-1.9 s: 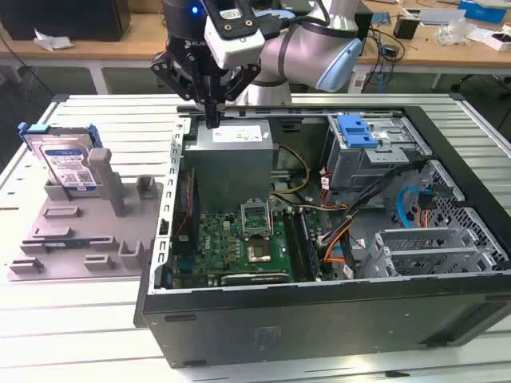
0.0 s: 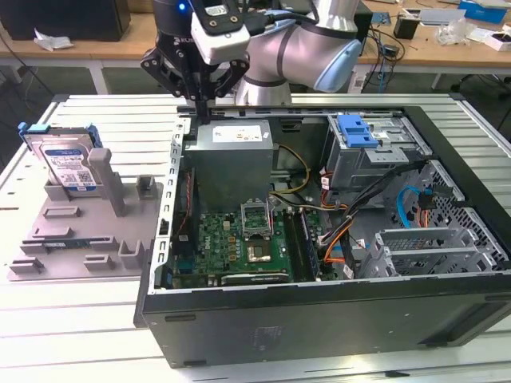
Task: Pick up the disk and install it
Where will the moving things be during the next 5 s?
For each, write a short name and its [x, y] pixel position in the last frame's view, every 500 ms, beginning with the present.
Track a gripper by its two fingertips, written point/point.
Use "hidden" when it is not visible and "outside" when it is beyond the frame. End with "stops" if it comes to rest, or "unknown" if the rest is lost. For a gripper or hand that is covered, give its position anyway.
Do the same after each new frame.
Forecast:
gripper: [207, 122]/[207, 122] [199, 117]/[199, 117] [187, 111]/[187, 110] [167, 107]/[166, 107] [151, 105]/[151, 105] [133, 103]/[133, 103] [118, 102]/[118, 102] [103, 102]/[103, 102] [88, 102]/[87, 102] [82, 102]/[82, 102] [82, 102]/[81, 102]

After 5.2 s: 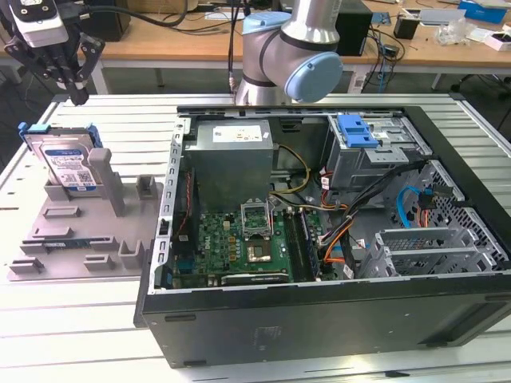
gripper: [82, 102]/[81, 102] [82, 102]/[81, 102] [82, 102]/[81, 102] [81, 102]/[81, 102] [81, 102]/[81, 102] [80, 102]/[80, 102] [80, 102]/[79, 102] [79, 102]/[79, 103] [79, 103]/[78, 103] [87, 100]/[68, 105] [89, 98]/[64, 106]

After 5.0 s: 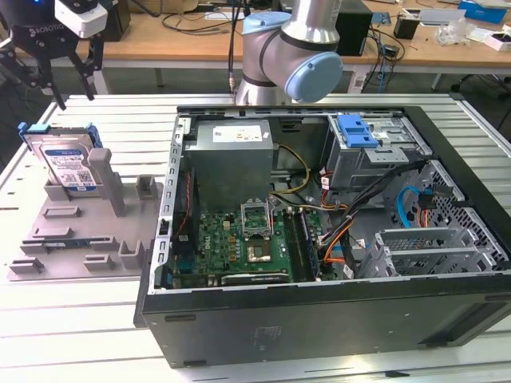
gripper: [89, 98]/[64, 106] [89, 98]/[64, 106] [88, 98]/[64, 108] [87, 98]/[65, 109] [85, 99]/[65, 110] [84, 100]/[66, 112] [83, 101]/[67, 114] [82, 102]/[68, 115] [80, 103]/[70, 117] stops

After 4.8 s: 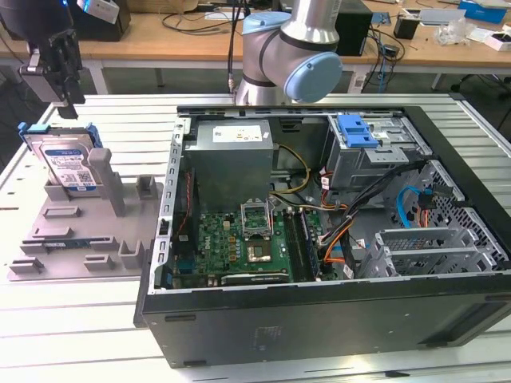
gripper: [78, 104]/[71, 118] [75, 106]/[68, 120] [71, 109]/[63, 122] [67, 110]/[59, 123] [67, 110]/[58, 123] [65, 111]/[57, 124] [63, 111]/[55, 124] [59, 110]/[51, 123] [57, 109]/[49, 123] [54, 109]/[47, 122] [53, 109]/[45, 122]

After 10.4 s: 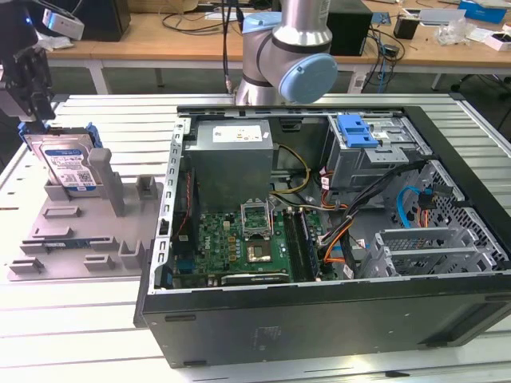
gripper: [48, 120]/[40, 133] [47, 122]/[39, 135] [47, 124]/[38, 137] [47, 126]/[39, 140] stops

